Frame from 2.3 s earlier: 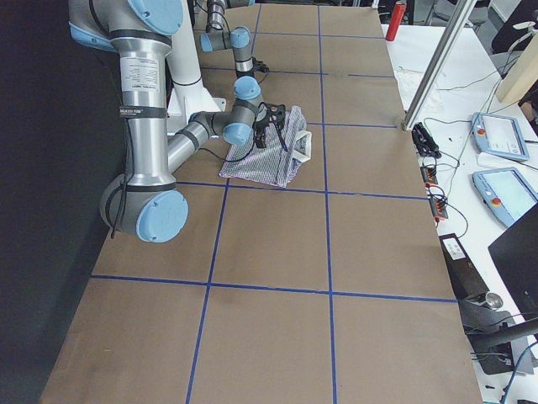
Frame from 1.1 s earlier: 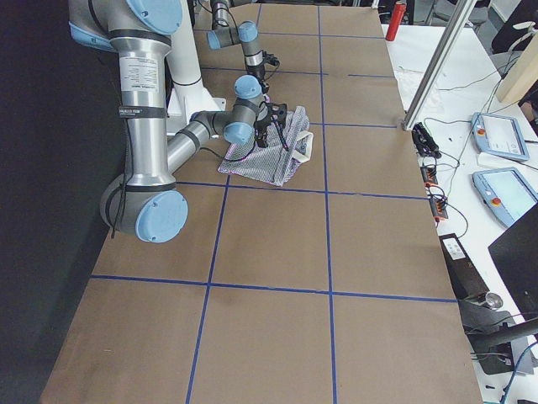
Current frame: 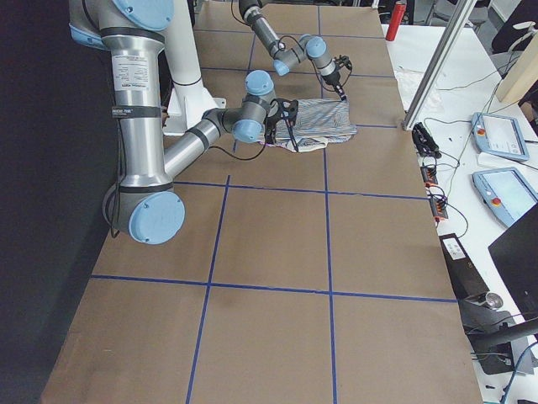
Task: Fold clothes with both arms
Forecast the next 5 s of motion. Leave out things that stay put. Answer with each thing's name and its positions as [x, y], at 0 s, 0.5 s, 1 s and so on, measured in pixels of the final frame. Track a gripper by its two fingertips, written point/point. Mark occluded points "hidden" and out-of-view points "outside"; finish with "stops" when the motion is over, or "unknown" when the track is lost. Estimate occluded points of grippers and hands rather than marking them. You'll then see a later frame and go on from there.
robot's left gripper: [343, 100]/[343, 100] [351, 104]/[351, 105] [356, 100]/[358, 104] [357, 80]/[361, 87] [336, 60]/[338, 67] [325, 59]/[327, 66] [322, 62]/[324, 69] [322, 63]/[324, 70] stops
robot's right gripper: [278, 121]/[274, 141] [280, 121]/[276, 141] [281, 121]/[278, 142] [287, 122]/[284, 142] [284, 117]/[281, 132] [274, 115]/[272, 126] [267, 121]/[266, 131] [265, 127]/[265, 137] [265, 130]/[266, 139] [266, 133]/[267, 142] [266, 138]/[267, 148]

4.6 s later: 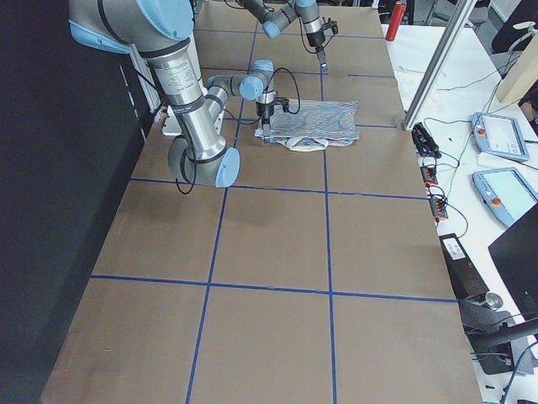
robot's right gripper: [266, 134]/[267, 143] [266, 140]/[267, 150] [271, 141]/[272, 151] [284, 125]/[287, 135] [281, 131]/[284, 139] [276, 135]/[280, 144] [276, 137]/[279, 145] [278, 137]/[281, 145] [279, 137]/[283, 145] [281, 141]/[285, 149] [285, 152]/[289, 160]

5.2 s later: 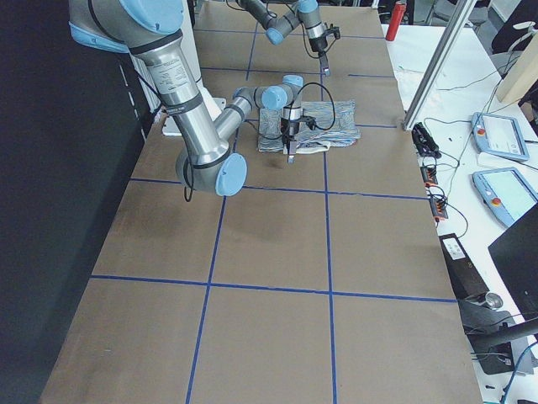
robot's left gripper: [326, 70]/[328, 77] [326, 70]/[327, 77] [324, 71]/[325, 77] [324, 71]/[325, 77] [324, 71]/[325, 77] [324, 71]/[325, 77] [319, 72]/[322, 77] [290, 78]/[299, 82] [262, 92]/[273, 98] [258, 97]/[269, 104] [256, 99]/[267, 107]
robot's right gripper: [286, 154]/[290, 162] [303, 135]/[309, 143] [318, 127]/[324, 136] [319, 133]/[325, 141] [325, 143]/[333, 151] [342, 158]/[353, 167] [342, 135]/[350, 147] [315, 124]/[319, 140] [305, 122]/[306, 138] stops

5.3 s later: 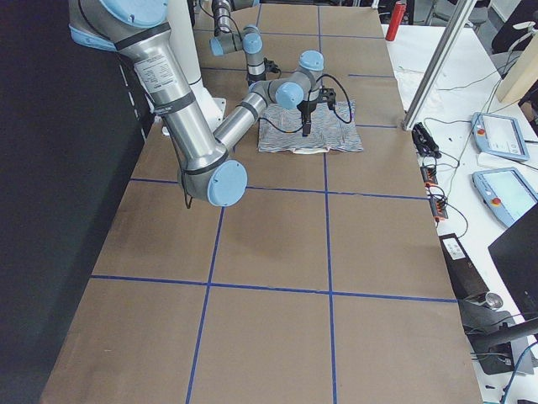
robot's right gripper: [303, 120]/[305, 136] [303, 120]/[305, 136] [301, 118]/[300, 135] [287, 114]/[277, 127] [276, 118]/[262, 129] [273, 126]/[259, 135] [272, 131]/[257, 139] [272, 133]/[257, 141] stops

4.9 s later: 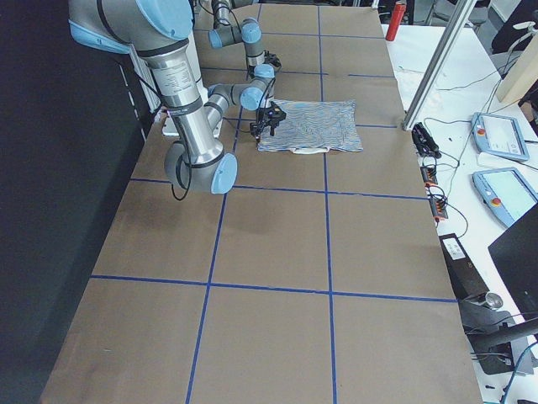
striped shirt with cream collar: [308, 127] [308, 127] [309, 127] [309, 126] [308, 125] [302, 122] [296, 119] [298, 119] [303, 119] stops
robot's left gripper: [263, 99]/[263, 99] [263, 99]/[263, 99] [264, 99]/[264, 99] [264, 98]/[264, 98] [257, 96]/[257, 96] [239, 91]/[239, 91] [258, 78]/[259, 78] [280, 81]/[280, 81] [295, 84]/[295, 84] [314, 85]/[314, 86] [344, 68]/[355, 73]
robot's right gripper: [272, 135]/[258, 142] [269, 138]/[261, 141] [268, 136]/[263, 139] [267, 134]/[266, 135] [263, 132]/[262, 132] [244, 122]/[243, 122] [273, 115]/[272, 116] [304, 113]/[303, 114] [315, 117]/[315, 118] [323, 120]/[322, 121] [354, 118]/[344, 130]

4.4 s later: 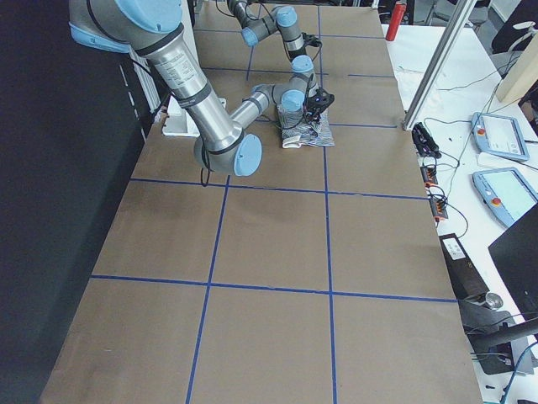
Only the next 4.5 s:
robot's left gripper: [309, 85]/[309, 85] [343, 70]/[353, 74] [343, 62]/[354, 68] [342, 57]/[351, 64] [341, 57]/[351, 64] [341, 57]/[350, 64] [346, 48]/[354, 55] [346, 19]/[349, 28] outside outside
robot's right gripper: [320, 120]/[319, 121] [353, 119]/[343, 129] [345, 110]/[337, 124] [315, 106]/[316, 116] [320, 115]/[324, 124] [342, 131]/[348, 138] [364, 138]/[372, 147] [373, 172]/[383, 191] [344, 222]/[352, 248] [315, 241]/[320, 270]

